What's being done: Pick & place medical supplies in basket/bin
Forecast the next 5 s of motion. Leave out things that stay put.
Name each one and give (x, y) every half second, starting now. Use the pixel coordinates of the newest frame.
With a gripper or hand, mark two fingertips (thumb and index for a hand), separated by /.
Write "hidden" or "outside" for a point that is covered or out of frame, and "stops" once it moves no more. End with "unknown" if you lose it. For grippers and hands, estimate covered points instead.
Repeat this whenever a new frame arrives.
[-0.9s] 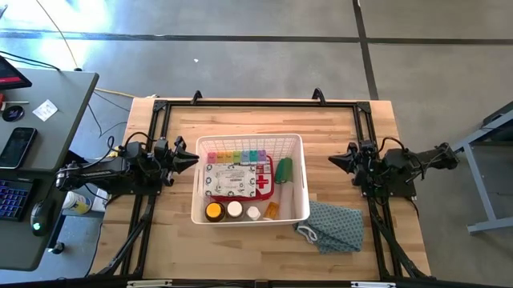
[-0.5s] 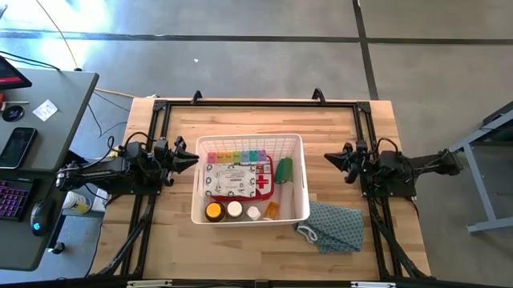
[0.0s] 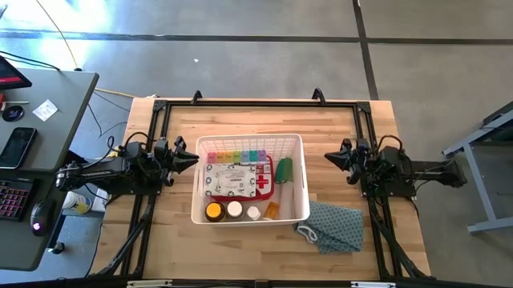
human hand: outside outside outside outside outside outside outside outside (0, 241)/(8, 238) (22, 217)/(37, 196) (24, 218)/(36, 199)
robot's right gripper: (325, 155)/(325, 155) (322, 159)/(322, 159) (322, 166)/(322, 166) stops

